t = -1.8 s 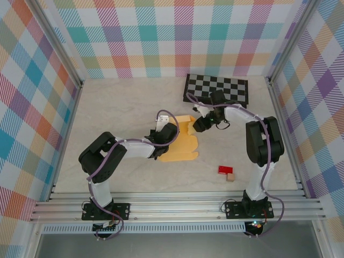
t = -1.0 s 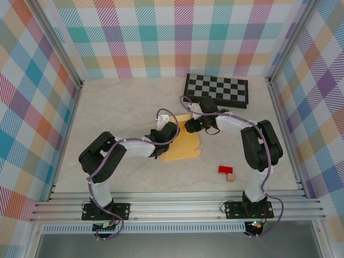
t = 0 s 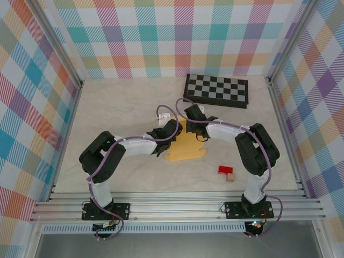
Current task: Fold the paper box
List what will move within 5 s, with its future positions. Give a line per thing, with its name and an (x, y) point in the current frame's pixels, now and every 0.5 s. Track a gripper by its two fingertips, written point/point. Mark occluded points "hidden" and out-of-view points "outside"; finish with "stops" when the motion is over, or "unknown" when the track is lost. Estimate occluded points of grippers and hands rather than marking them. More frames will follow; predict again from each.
robot's left gripper: (165, 129)/(166, 129) (166, 129)/(167, 129) (166, 130)/(166, 130) (167, 129)/(168, 129) (166, 130)/(167, 130) (165, 130)/(166, 130) (165, 130)/(166, 130) (165, 130)/(166, 130) (167, 131)/(168, 131) (170, 131)/(171, 131) (168, 134)/(174, 136)
robot's right gripper: (195, 125)/(195, 125) (195, 124)/(197, 124) (193, 125)/(198, 125) (196, 126)/(197, 126) (195, 128)/(204, 128) (196, 116)/(205, 116) (194, 119)/(200, 119) (194, 119)/(196, 120) (196, 121)/(201, 122) (197, 120)/(202, 121) (197, 125)/(201, 125)

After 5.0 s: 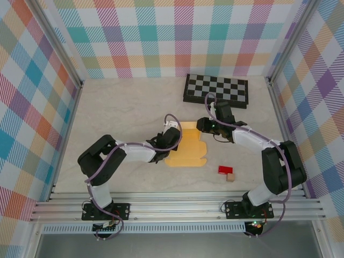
yellow paper box: (185, 145) (185, 145) (185, 145) (185, 144) (184, 143) (184, 143) (184, 142) (183, 141) (183, 139) stops
robot's left gripper: (169, 134)/(174, 136) (165, 127)/(172, 128) (169, 128)/(175, 125) (170, 125)/(171, 125) (166, 126)/(172, 124) (151, 148)/(159, 146) (162, 160)/(169, 159) (158, 162)/(165, 159) (157, 162)/(166, 158) (161, 164)/(171, 156) (180, 164)/(188, 154)

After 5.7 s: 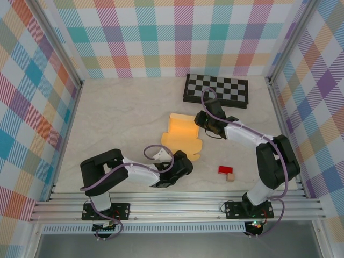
yellow paper box: (182, 137) (181, 132) (164, 114) (173, 121) (173, 137) (173, 141) (174, 142) (174, 143) stops
robot's left gripper: (178, 157)/(181, 153) (177, 149)/(178, 148) (164, 124)/(164, 124) (151, 120)/(152, 121) (152, 131)/(153, 132) (155, 132)/(155, 132) (159, 134)/(159, 134) (133, 116)/(147, 124) (136, 124)/(154, 118) (148, 128)/(162, 120) (157, 131)/(166, 124)
robot's right gripper: (198, 120)/(201, 121) (200, 120)/(204, 122) (203, 102)/(214, 103) (190, 99)/(195, 86) (184, 118)/(184, 104) (176, 129)/(174, 119) (176, 132)/(176, 128) (178, 133)/(178, 133) stops

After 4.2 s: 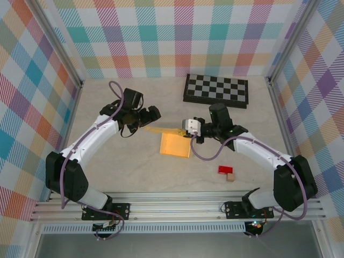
yellow paper box: (174, 142) (173, 144) (173, 146) (173, 150) (173, 152) (173, 153) (171, 154) (170, 154) (169, 154) (168, 154) (171, 139)
robot's left gripper: (141, 125)/(157, 117) (152, 128)/(164, 120) (158, 132)/(166, 127) (160, 142)/(169, 140) (156, 146)/(165, 144) (154, 149)/(163, 147) (152, 151)/(162, 148) (151, 153)/(161, 150) (150, 154)/(160, 152) (149, 154)/(159, 152) (152, 142)/(161, 138)
robot's right gripper: (180, 132)/(180, 132) (180, 134)/(180, 134) (181, 138)/(181, 136) (187, 154)/(186, 145) (189, 153)/(189, 142) (188, 139)/(197, 137) (186, 151)/(197, 151) (186, 156)/(197, 156) (183, 154)/(194, 155) (181, 153)/(191, 153) (184, 137)/(193, 138)

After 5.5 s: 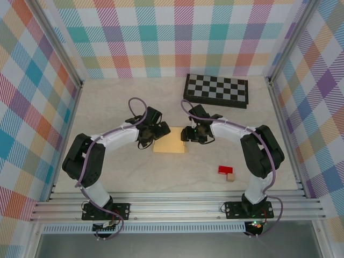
robot's left gripper: (150, 140)/(166, 132) (157, 144)/(171, 133) (158, 151)/(172, 139) (155, 152)/(170, 140) (157, 151)/(170, 140) stops
robot's right gripper: (183, 139)/(193, 140) (183, 139)/(192, 140) (182, 140)/(191, 141) (183, 140)/(191, 141) (183, 140)/(192, 141) (183, 140)/(193, 141) (185, 140)/(194, 141) (184, 147)/(191, 149) stops

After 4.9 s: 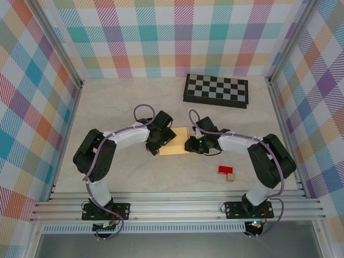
robot's right gripper: (186, 149)/(190, 150) (187, 148)/(192, 149) (188, 148)/(192, 149) (186, 146)/(191, 147) (187, 146)/(191, 146) (190, 148)/(193, 148) (189, 147)/(191, 147) (192, 146)/(195, 147) (193, 148)/(194, 148) (187, 143)/(188, 144) (188, 140)/(189, 140)

